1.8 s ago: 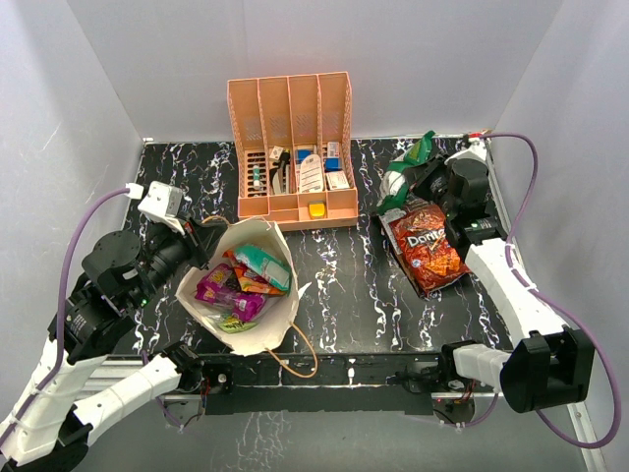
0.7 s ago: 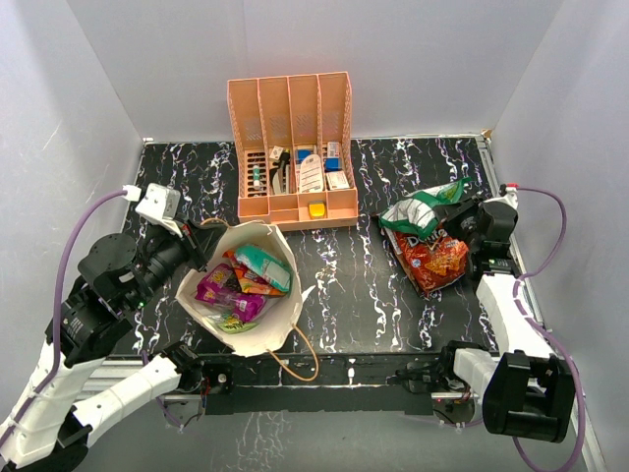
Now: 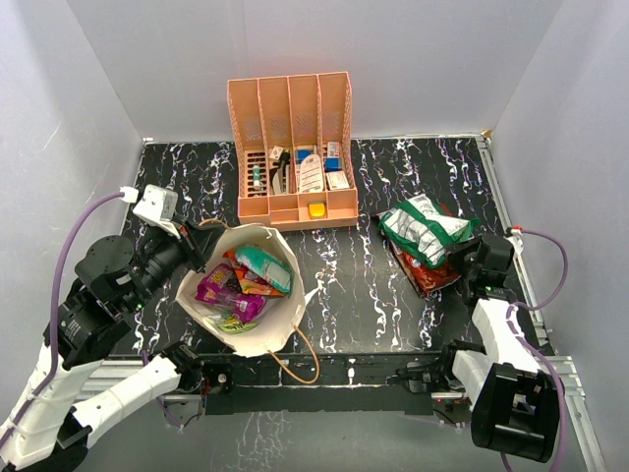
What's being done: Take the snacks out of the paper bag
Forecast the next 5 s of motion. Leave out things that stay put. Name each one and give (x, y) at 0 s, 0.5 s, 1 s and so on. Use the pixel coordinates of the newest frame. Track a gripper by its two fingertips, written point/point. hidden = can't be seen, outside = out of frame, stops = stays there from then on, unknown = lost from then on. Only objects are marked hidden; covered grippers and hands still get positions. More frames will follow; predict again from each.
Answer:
cream paper bag: (243, 290) (243, 290) (247, 295) (250, 298) (252, 300) (252, 302) (253, 302) (253, 301) (253, 300) (251, 297) (247, 293)
orange snack packet: (253, 275) (253, 275) (253, 278) (252, 279) (252, 280) (254, 282) (252, 282) hidden hidden (240, 280) (237, 282)
robot's left gripper: (223, 225)/(224, 226) (223, 226)/(224, 226) (225, 228)/(226, 228) (238, 235)/(239, 236) (248, 243)/(249, 243) (264, 262)/(264, 263) (273, 268)/(273, 269) (270, 265)/(270, 266) (263, 264)/(263, 265) (255, 257)/(256, 258) (237, 228)/(238, 229)
robot's right gripper: (448, 245)/(449, 247) (449, 259)/(452, 265) (452, 243)/(467, 267) (356, 226)/(373, 220) (242, 331)/(257, 310) (219, 344)/(229, 330) (240, 325)/(253, 309) (242, 300)/(258, 284) (238, 291)/(255, 278) (252, 284)/(255, 282) (245, 289)/(247, 286)

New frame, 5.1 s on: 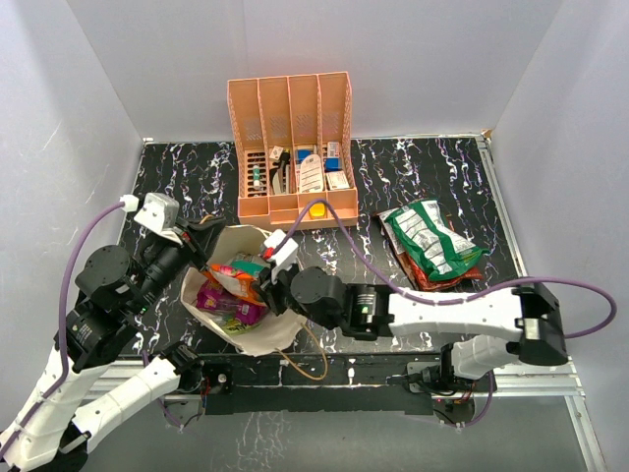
cream paper bag: (246, 291) (237, 282) (231, 276) (228, 267) (245, 282) (253, 288) (255, 289) (255, 289) (250, 286) (248, 290) (252, 295)
orange snack packet: (236, 283) (259, 244) (359, 187) (400, 187) (412, 196) (418, 209) (420, 215) stops
teal snack packet: (255, 271) (254, 278) (240, 268) (230, 255) (251, 268) (256, 275) (257, 276) (256, 276) (255, 271) (255, 271) (259, 278)
robot's left gripper: (224, 218)/(225, 218) (200, 209)/(201, 209) (180, 190)/(181, 190) (195, 183)/(196, 184) (250, 222)/(251, 223) (284, 251)/(284, 252) (298, 261)/(298, 262) (282, 248)/(282, 249) (276, 240)/(277, 240) (272, 229)/(273, 230) (277, 237)/(277, 238)
robot's right gripper: (251, 284)/(253, 282) (290, 235)/(292, 233) (375, 164)/(378, 164) (407, 189)/(409, 191) (418, 191)/(419, 193) (428, 223)/(429, 225) (429, 228)/(431, 234) (408, 226)/(425, 242) (311, 274)/(316, 263) (249, 304)/(253, 297) (227, 346)/(231, 338)

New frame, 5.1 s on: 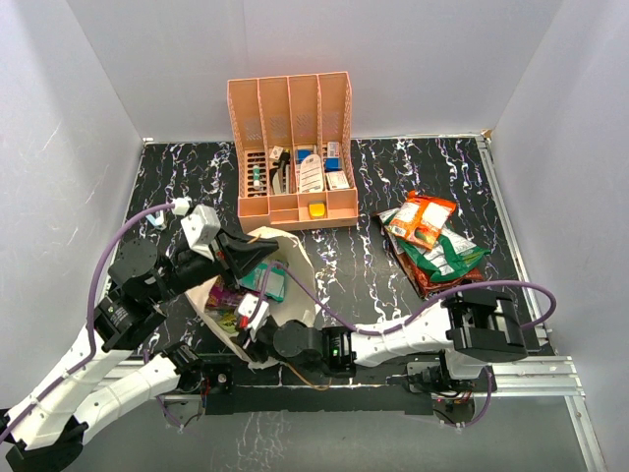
cream paper bag: (253, 296) (254, 296) (253, 297) (252, 298) (257, 293) (251, 288) (246, 279) stops
purple snack packet: (236, 299) (233, 300) (233, 300) (232, 299) (247, 303) (242, 292) (277, 260) (376, 215) (437, 193) (453, 216) (451, 223)
teal snack packet: (259, 279) (259, 278) (260, 276) (260, 276) (261, 277) (253, 277) (247, 286) stops
yellow-green snack packet: (233, 320) (231, 319) (232, 319) (233, 319) hidden (247, 319) stops
robot's left gripper: (277, 244)/(278, 245) (280, 250)/(280, 251) (280, 248)/(281, 249) (261, 238)/(262, 239) (245, 227)/(246, 228) (236, 223)/(237, 223) (225, 219)/(226, 220) (218, 222)/(219, 222) stops
robot's right gripper: (230, 336)/(236, 326) (242, 310)/(259, 289) (236, 322)/(255, 293) (243, 301)/(246, 298) (245, 306)/(248, 303) (258, 298)/(260, 294) (289, 261)/(292, 257) (376, 202)/(381, 201) (443, 209)/(447, 210) (446, 231)/(450, 232) (437, 235)/(443, 236)

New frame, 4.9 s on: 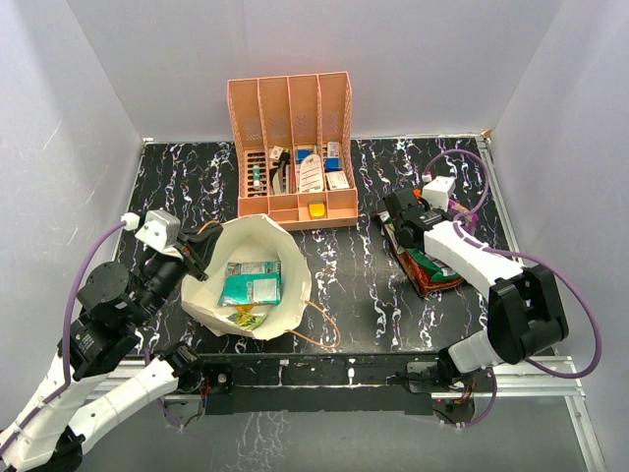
cream paper bag: (248, 279) (246, 278) (244, 276) (241, 275) (227, 277) (217, 278) (222, 294) (221, 295) (217, 298) (213, 300) (203, 297)
teal snack packet: (251, 283) (250, 283) (250, 283) (248, 283) (231, 278) (219, 275) (214, 292) (216, 297) hidden hidden hidden
yellow-green snack packet: (247, 318) (246, 318) (246, 318) (244, 317) (232, 309) (224, 304) hidden hidden hidden hidden hidden
robot's left gripper: (221, 225)/(222, 226) (221, 225)/(222, 226) (223, 225)/(224, 226) (235, 217)/(236, 217) (236, 208)/(236, 208) (191, 183)/(192, 183) (244, 233)/(244, 234) (249, 272)/(250, 273) (234, 294)/(235, 295) (235, 300)/(236, 301) (225, 301)/(225, 301)
robot's right gripper: (441, 234)/(445, 235) (430, 235)/(442, 238) (406, 221)/(444, 230) (309, 270)/(333, 263) (274, 297)/(294, 292) (253, 287)/(264, 284) (258, 293)/(272, 290) (288, 303)/(314, 289) (255, 345)/(267, 317) (226, 359)/(233, 338) (226, 323)/(229, 298)

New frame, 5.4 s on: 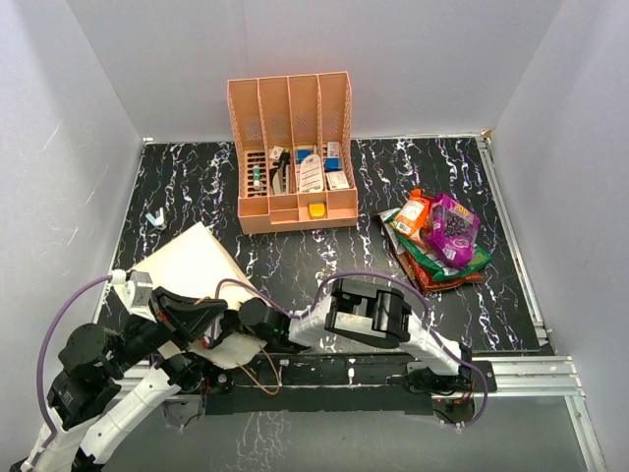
cream paper bag: (196, 294) (193, 292) (191, 290) (191, 290) (192, 290) (189, 287) (184, 280) (190, 283) (196, 289) stops
robot's right gripper: (206, 316)/(209, 285) (220, 285)/(221, 281) (226, 295)/(226, 293) (243, 303)/(244, 301) (224, 316)/(225, 298) (206, 298)/(201, 272) (194, 273)/(191, 260) (208, 272)/(208, 270) (232, 310)/(232, 307) (252, 318)/(250, 302) (240, 312)/(236, 302)

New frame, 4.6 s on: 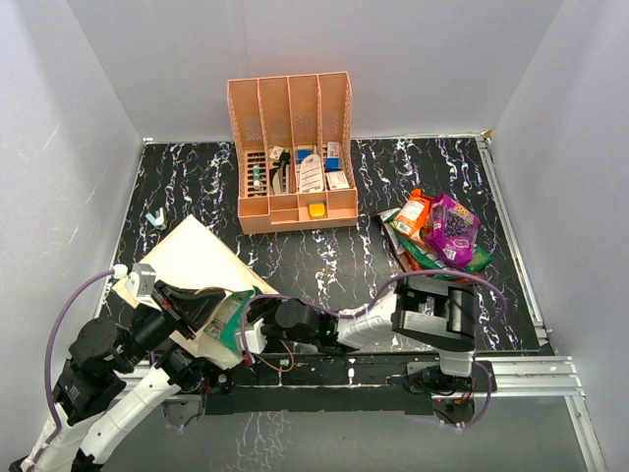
teal snack packet: (232, 320) (234, 319) (242, 323) (270, 307) (318, 229) (420, 190) (452, 199) (459, 205) (452, 211) (456, 216) (457, 217)
robot's right gripper: (252, 319)/(249, 302) (240, 312)/(237, 304) (247, 314)/(247, 309) (304, 303)/(305, 297) (333, 228)/(338, 226) (417, 193)/(422, 192) (470, 213)/(475, 213) (449, 228)/(453, 228) (430, 228)/(444, 229) (418, 222)/(450, 224) (391, 228)/(425, 223)

